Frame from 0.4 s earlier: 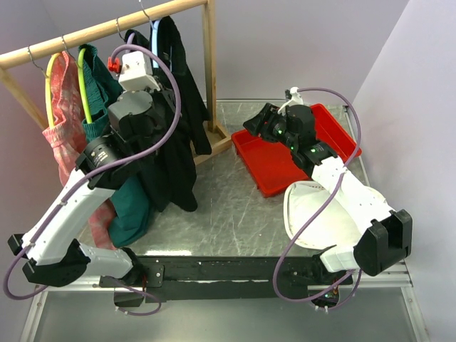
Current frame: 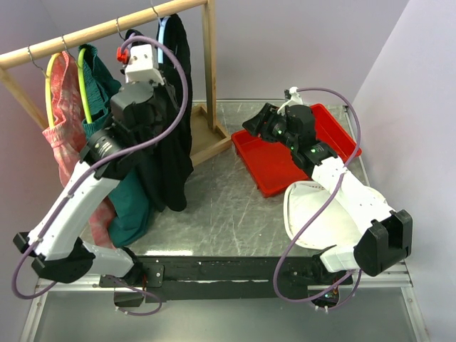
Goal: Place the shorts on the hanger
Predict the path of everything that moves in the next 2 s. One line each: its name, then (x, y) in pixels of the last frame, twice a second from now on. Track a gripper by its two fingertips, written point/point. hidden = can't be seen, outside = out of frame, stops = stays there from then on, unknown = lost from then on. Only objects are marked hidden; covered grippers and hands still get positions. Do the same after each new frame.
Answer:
left gripper: (159, 70)/(166, 70) (152, 71)/(176, 71) (148, 74)/(176, 79) (185, 117)/(217, 121) (205, 156)/(239, 158)
right gripper: (243, 125)/(252, 134) (242, 125)/(252, 135) (242, 126)/(252, 136) (267, 142)/(273, 157) (281, 159)/(285, 176)

